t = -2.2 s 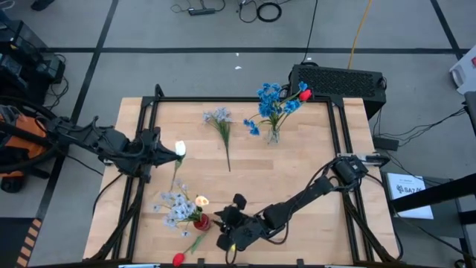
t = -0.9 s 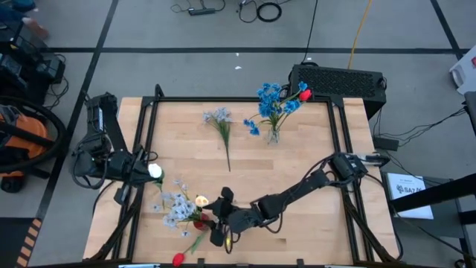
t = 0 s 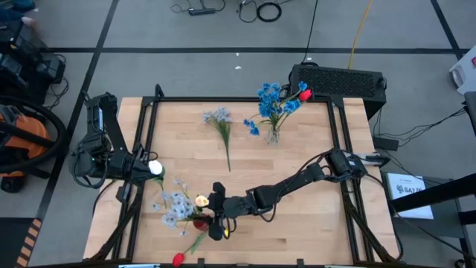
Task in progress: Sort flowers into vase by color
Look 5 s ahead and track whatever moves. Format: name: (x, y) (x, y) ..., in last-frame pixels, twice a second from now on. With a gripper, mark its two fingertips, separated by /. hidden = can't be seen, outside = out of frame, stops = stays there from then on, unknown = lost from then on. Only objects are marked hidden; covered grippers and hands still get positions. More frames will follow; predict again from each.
white tulip: (160, 181) (160, 181) (160, 181) (161, 181) (162, 184) (164, 185) (165, 185) (166, 185) (173, 194) (181, 203) (187, 206)
pale blue flower bunch: (180, 208) (180, 206) (180, 205) (183, 200) (186, 197) (187, 194) (187, 193) (187, 192) (187, 193) (188, 197) (189, 199)
cream flower: (202, 204) (201, 202) (203, 202) (207, 201) (210, 199) (211, 198) (212, 198) (212, 197) (210, 196) stops
red vase: (202, 222) (202, 221) (202, 218) (202, 215) stops
robot's left gripper: (160, 175)/(160, 175) (160, 174)/(160, 174) (160, 174)/(160, 174) (158, 171)/(158, 171) (159, 177)/(159, 177) (161, 183)/(161, 183) (161, 179)/(161, 179) (164, 180)/(164, 180) (167, 190)/(167, 190) (180, 203)/(180, 203) (186, 204)/(185, 204)
robot's right gripper: (194, 219)/(196, 208) (194, 213)/(194, 213) (194, 210)/(194, 209) (197, 204)/(197, 204) (199, 202)/(199, 202) (198, 201)/(198, 201) (197, 200)/(197, 200) (197, 201)/(197, 201) (197, 198)/(197, 198) (196, 203)/(196, 203) (197, 205)/(198, 202)

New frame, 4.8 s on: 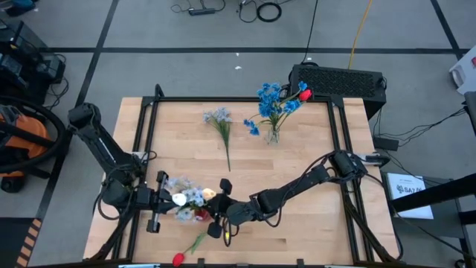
white tulip: (187, 205) (187, 207) (182, 205) (176, 207) (178, 205) (178, 205) (177, 205) (177, 205) (175, 204) stops
red tulip: (199, 239) (199, 239) (199, 239) (199, 239) (199, 239) (199, 239) (199, 239) (199, 239) (199, 239) (213, 235) (236, 228)
pale blue flower bunch: (189, 199) (190, 199) (187, 199) (183, 202) (182, 202) (182, 202) (181, 203) stops
robot's left gripper: (185, 204)/(185, 204) (186, 201)/(185, 208) (176, 195)/(175, 207) (166, 198)/(163, 211) (161, 189)/(158, 201) (156, 192)/(151, 203) (157, 187)/(153, 198) (157, 191)/(152, 203) (157, 192)/(152, 203) (157, 191)/(152, 203) (159, 178)/(157, 189)
robot's right gripper: (198, 204)/(198, 203) (199, 207)/(201, 200) (219, 205)/(221, 194) (232, 220)/(232, 208) (230, 220)/(231, 208) (231, 224)/(230, 212) (222, 246)/(219, 235) (201, 247)/(198, 237) (205, 238)/(203, 228) (213, 239)/(212, 238) (246, 228)/(246, 228)

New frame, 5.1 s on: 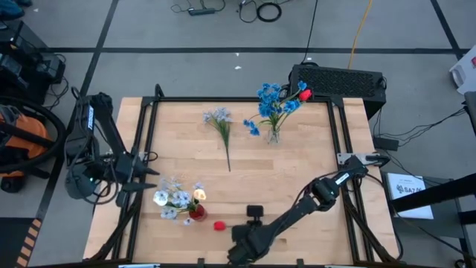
red tulip: (241, 227) (250, 210) (261, 185) (278, 134) (286, 118) (286, 112) (281, 111) (278, 112) (277, 114) (277, 114) (281, 113)
robot's left gripper: (160, 174)/(157, 186) (159, 155)/(157, 165) (159, 153)/(158, 163) (160, 134)/(162, 143) (182, 144)/(185, 152) (199, 123)/(202, 132) (200, 119)/(202, 126) stops
robot's right gripper: (253, 225)/(253, 225) (262, 217)/(262, 217) (269, 191)/(269, 191) (278, 144)/(278, 144) (285, 122)/(285, 122) (283, 115)/(283, 115) (279, 112)/(279, 112) (279, 114)/(279, 114) (276, 119)/(276, 119) (276, 120)/(277, 117) (279, 123)/(282, 117)

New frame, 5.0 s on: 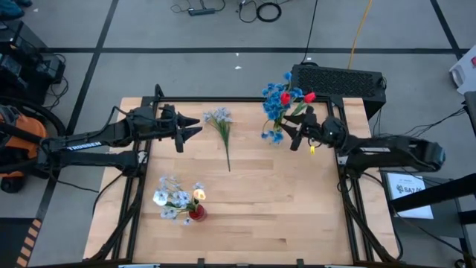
pale blue flower bunch: (222, 130) (222, 130) (222, 130) (222, 130) (222, 130) (219, 131) (215, 133) (211, 135) (218, 146) (232, 164) (240, 186)
robot's left gripper: (199, 120)/(202, 127) (197, 118)/(200, 126) (181, 116)/(185, 123) (174, 116)/(178, 123) (172, 124)/(176, 131) stops
robot's right gripper: (279, 123)/(282, 117) (293, 129)/(297, 123) (289, 163)/(289, 162) (247, 193)/(247, 192) (230, 159)/(230, 159) (221, 142)/(227, 139) (223, 143)/(229, 139) (225, 150)/(225, 149) (234, 145)/(234, 145) (244, 177)/(244, 177) (254, 196)/(254, 196)

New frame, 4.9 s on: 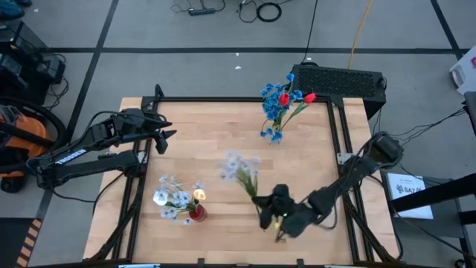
white tulip: (173, 203) (173, 203) (173, 203) (173, 203) (174, 199) (176, 199) (177, 197) (184, 193) (191, 188) (196, 184) (198, 183)
pale blue flower bunch: (243, 179) (229, 214) (197, 233) (185, 229) (178, 226) (171, 220) (167, 222) (175, 220) (184, 218) (196, 213) (201, 210)
pale blue flower bunch: (178, 201) (178, 201) (178, 201) (179, 200) (180, 198) (181, 197) (183, 194) (189, 190) (196, 186) (200, 182) (202, 180)
cream flower: (199, 198) (199, 198) (199, 198) (199, 198) (199, 197) (200, 199) (199, 197) (204, 195) (210, 193) (215, 190) (217, 186)
red vase: (198, 213) (198, 213) (198, 213) (198, 213) (198, 211) (198, 211) (198, 211) (201, 209) (205, 207) (209, 204) (211, 202)
robot's right gripper: (252, 197)/(252, 197) (235, 208)/(235, 207) (201, 219)/(201, 219) (190, 215)/(190, 215) (188, 212)/(188, 212) (186, 209)/(186, 209) (185, 211)/(185, 211) (188, 210)/(188, 210) (197, 206)/(199, 203) (199, 204)/(204, 197) (198, 202)/(206, 193)

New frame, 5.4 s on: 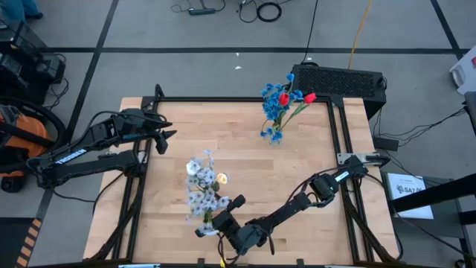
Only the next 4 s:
robot's right gripper: (202, 198)/(212, 190) (205, 204)/(216, 195) (209, 213)/(220, 204) (218, 231)/(229, 221) (227, 242)/(230, 238) outside (237, 251)/(237, 251) (259, 213)/(259, 213) (277, 187)/(277, 187)

